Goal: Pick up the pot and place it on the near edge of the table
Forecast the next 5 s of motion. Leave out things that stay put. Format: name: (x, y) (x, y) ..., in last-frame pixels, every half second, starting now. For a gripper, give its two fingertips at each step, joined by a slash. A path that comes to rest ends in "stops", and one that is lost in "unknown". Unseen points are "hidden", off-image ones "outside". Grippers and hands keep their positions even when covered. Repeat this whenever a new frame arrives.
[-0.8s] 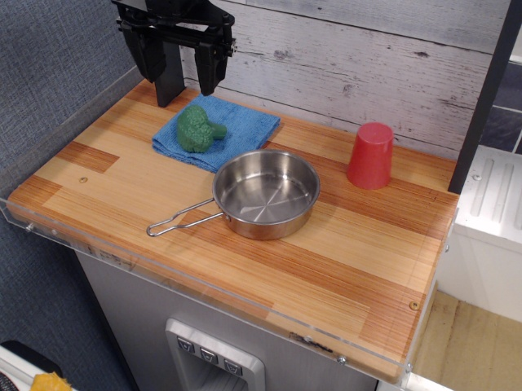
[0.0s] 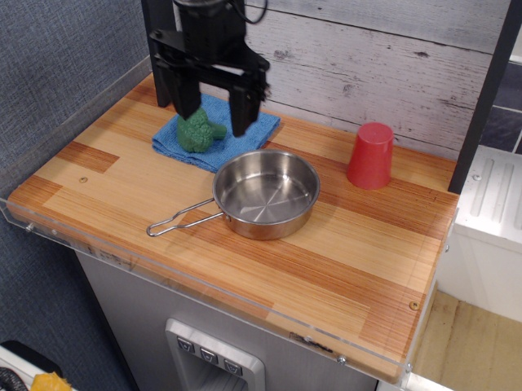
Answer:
steel pot with wire handle: (263, 195) (263, 195) (263, 195) (263, 195) (263, 195) (262, 193) (260, 192) (268, 209) (310, 244) (331, 263) (338, 270)
black robot gripper: (188, 118)/(240, 135) (247, 152)/(296, 182) (277, 190)/(320, 223) (290, 214)/(323, 245) (291, 222)/(310, 243) (290, 226)/(297, 237) (288, 229)/(295, 241) (295, 254)/(302, 267) (328, 297)/(334, 312) (344, 319)/(348, 334) (340, 316)/(351, 343)

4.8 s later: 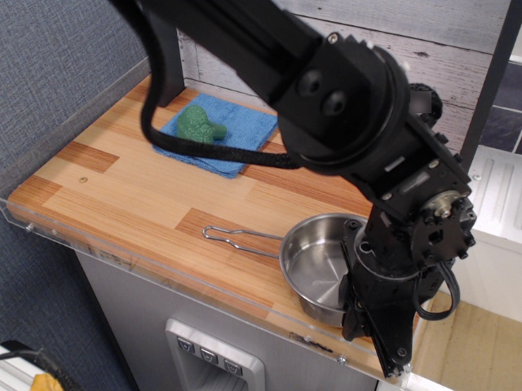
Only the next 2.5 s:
black robot gripper: (346, 324)/(350, 339) (332, 303)/(351, 349) (301, 262)/(335, 320) (244, 193)/(287, 236) (202, 133)/(246, 161) (186, 66)/(231, 89)

